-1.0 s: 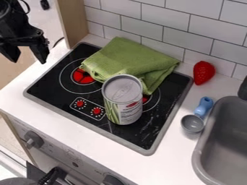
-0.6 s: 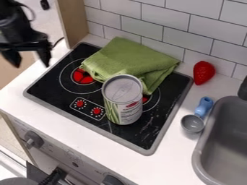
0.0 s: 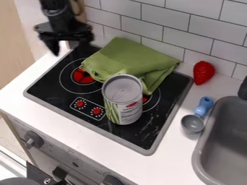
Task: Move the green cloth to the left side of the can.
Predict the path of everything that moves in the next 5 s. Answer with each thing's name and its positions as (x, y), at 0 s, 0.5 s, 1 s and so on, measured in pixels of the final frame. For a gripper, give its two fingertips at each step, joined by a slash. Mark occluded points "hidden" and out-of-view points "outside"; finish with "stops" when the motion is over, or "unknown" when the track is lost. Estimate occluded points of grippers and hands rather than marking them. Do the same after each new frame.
green cloth: (130, 64) (130, 64) (130, 64) (128, 64) (116, 64) (101, 67) (83, 76) (65, 86) (54, 91) (55, 88) (54, 90)
black robot gripper: (56, 55)/(85, 54) (90, 54)/(112, 54) (120, 59)/(125, 59) (106, 62)/(111, 62) (83, 62)/(88, 63) (63, 69)/(68, 69) (43, 83)/(48, 83) (23, 98)/(29, 98) (12, 97)/(18, 97) (19, 77)/(43, 73) (35, 75)/(66, 71)

